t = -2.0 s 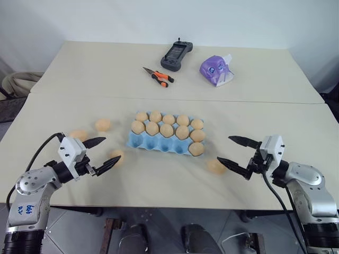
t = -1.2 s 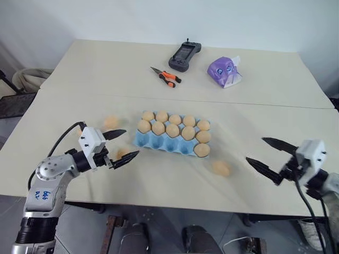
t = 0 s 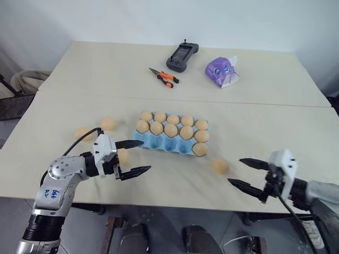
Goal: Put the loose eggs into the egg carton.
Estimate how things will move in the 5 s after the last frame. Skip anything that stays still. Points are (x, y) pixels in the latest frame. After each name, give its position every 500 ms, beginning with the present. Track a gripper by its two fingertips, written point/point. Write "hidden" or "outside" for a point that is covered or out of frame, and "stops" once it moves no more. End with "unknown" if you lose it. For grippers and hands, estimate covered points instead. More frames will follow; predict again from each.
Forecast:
brown egg: (220, 166) (219, 163) (208, 146) (186, 145) (181, 145) (183, 145) (182, 146) (182, 145) (186, 145) (184, 144) (182, 144)
brown egg: (121, 156) (120, 156) (119, 157) (117, 157) (116, 158) (118, 157) (117, 158) (116, 157) (141, 142) (171, 137) (166, 143)
left gripper: (144, 142)/(151, 166) (142, 142)/(151, 167) (137, 138)/(148, 160) (121, 139)/(135, 158) (87, 148)/(106, 163) (76, 160)/(97, 174) (101, 151)/(120, 162) (111, 152)/(126, 157) (138, 137)/(151, 147) (168, 132)/(178, 142) (132, 128)/(144, 144)
right gripper: (239, 160)/(227, 179) (216, 154)/(207, 167) (200, 138)/(193, 150) (180, 130)/(171, 149) (211, 141)/(204, 165) (225, 143)/(218, 168) (217, 147)/(214, 174) (208, 149)/(205, 177) (216, 148)/(210, 173) (226, 150)/(215, 174) (216, 141)/(206, 166)

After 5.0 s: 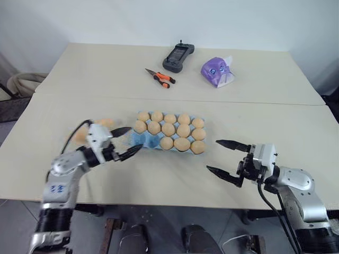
brown egg: (82, 136) (86, 132) (83, 135) (84, 137) (97, 131) (122, 134) (148, 137) (154, 138) stops
brown egg: (106, 124) (111, 122) (108, 122) (106, 116) (110, 114) (103, 115) (96, 116) (96, 116) (98, 116) (99, 117) (107, 119)
left gripper: (132, 128)/(144, 144) (55, 159)/(81, 165) (64, 133)/(88, 136) (82, 126)/(99, 129) (100, 122)/(111, 128) (107, 121)/(120, 131) (115, 120)/(130, 135) (96, 122)/(115, 131) (92, 119)/(110, 120) (92, 118)/(109, 115) (101, 117)/(113, 119)
right gripper: (216, 141)/(206, 166) (199, 137)/(193, 162) (207, 139)/(199, 164) (211, 141)/(202, 165) (213, 141)/(203, 164) (217, 137)/(206, 161) (221, 134)/(208, 158) (215, 134)/(204, 160) (212, 138)/(202, 164) (210, 140)/(199, 166) (210, 140)/(200, 165)

